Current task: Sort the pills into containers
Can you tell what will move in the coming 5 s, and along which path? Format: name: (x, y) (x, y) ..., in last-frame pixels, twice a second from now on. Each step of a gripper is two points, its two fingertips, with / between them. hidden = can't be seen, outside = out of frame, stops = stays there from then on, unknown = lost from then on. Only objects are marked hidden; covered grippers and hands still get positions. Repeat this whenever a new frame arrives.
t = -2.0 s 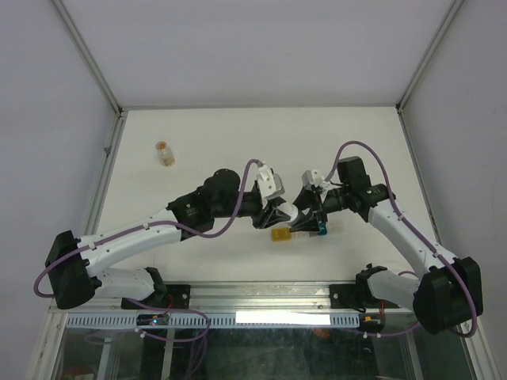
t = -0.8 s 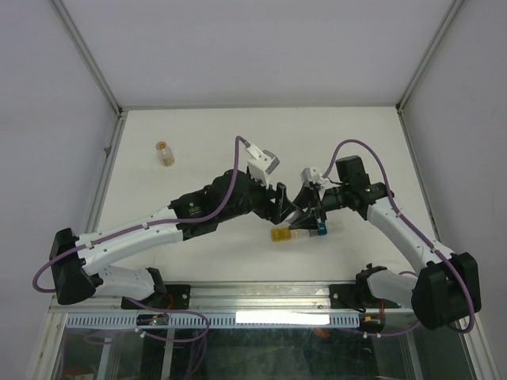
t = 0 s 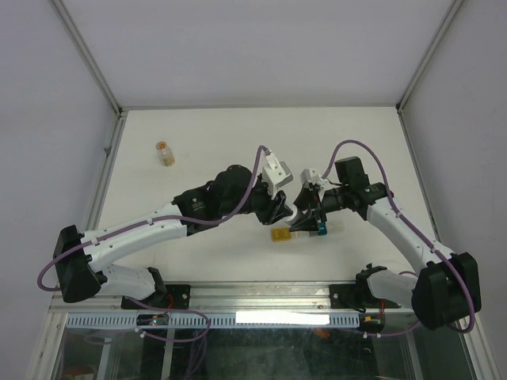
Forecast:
white pill bottle with blue label: (295, 215) (291, 212) (295, 214) (295, 214) (293, 213) (293, 213) (295, 213) (290, 211) (276, 204) (262, 197) (230, 165)
robot's left gripper: (288, 205)/(293, 213) (277, 191)/(289, 224) (273, 196)/(292, 211) (285, 205)/(291, 210) (287, 200)/(297, 230) (269, 187)/(287, 203) (277, 197)/(295, 209) (286, 204)/(300, 214) (288, 205)/(298, 213) (260, 192)/(270, 198) (206, 150)/(217, 148)
robot's right gripper: (288, 227)/(286, 213) (288, 226)/(285, 212) (288, 226)/(285, 212) (288, 226)/(285, 212) (287, 227)/(285, 213) (287, 226)/(285, 212) (287, 226)/(285, 212) (287, 226)/(285, 212) (288, 226)/(285, 212) (289, 226)/(287, 200) (290, 217)/(291, 192)

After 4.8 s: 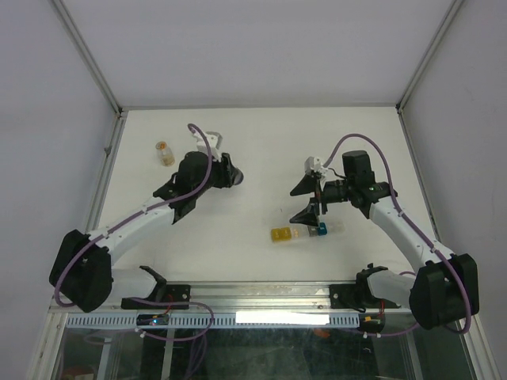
white pill bottle with blue label: (234, 175) (225, 154) (218, 141) (218, 141) (219, 141) (227, 146) (244, 158) (269, 191) (280, 200) (283, 193) (282, 178)
robot's left gripper: (225, 168)/(236, 170) (207, 140)/(221, 138) (206, 138)/(230, 136) (208, 147)/(231, 143) (202, 138)/(221, 132) (210, 143)/(224, 139) (223, 158)/(234, 158) (275, 196)/(277, 209) (282, 203)/(283, 216) (283, 198)/(285, 211) (272, 189)/(280, 214)
robot's right gripper: (290, 219)/(290, 194) (291, 216)/(292, 191) (293, 213)/(295, 188) (295, 211)/(299, 186) (295, 210)/(298, 186) (295, 210)/(298, 186) (297, 206)/(299, 183) (300, 198)/(300, 178) (285, 211)/(285, 190) (279, 209)/(282, 194) (280, 203)/(282, 192)

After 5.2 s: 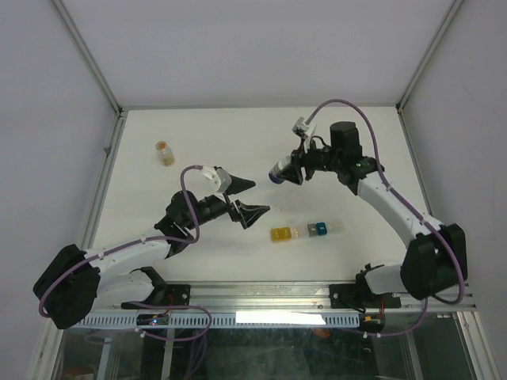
white pill bottle with blue label: (281, 170) (269, 147) (269, 143) stops
robot's left gripper: (255, 184)/(269, 207) (235, 203)/(252, 221) (240, 205)/(256, 226) (264, 215)/(272, 242) (277, 219)/(282, 244) (281, 224)/(285, 244) (284, 227)/(287, 240) stops
robot's right gripper: (277, 174)/(284, 164) (266, 150)/(274, 142) (263, 153)/(279, 140) (291, 166)/(305, 146) (305, 199)/(311, 190) (301, 204)/(303, 202) (298, 211)/(299, 210) (295, 217)/(295, 217) (296, 228)/(296, 228) stops

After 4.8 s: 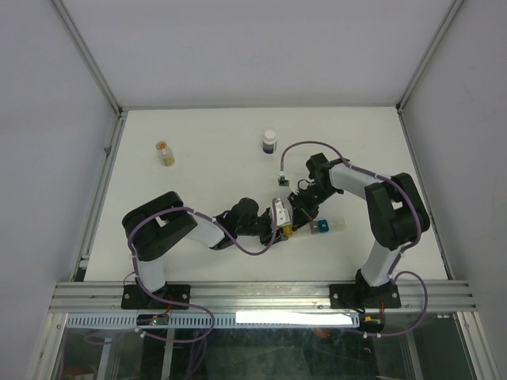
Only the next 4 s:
robot's left gripper: (286, 227)/(288, 238) (285, 219)/(291, 243) (275, 212)/(284, 238) (252, 200)/(263, 227) (242, 188)/(256, 213) (235, 174)/(249, 201) stops
robot's right gripper: (294, 229)/(294, 229) (298, 213)/(300, 208) (303, 218)/(304, 200) (307, 203)/(317, 175) (318, 180)/(339, 154) (328, 166)/(355, 143) (339, 152)/(371, 135) stops

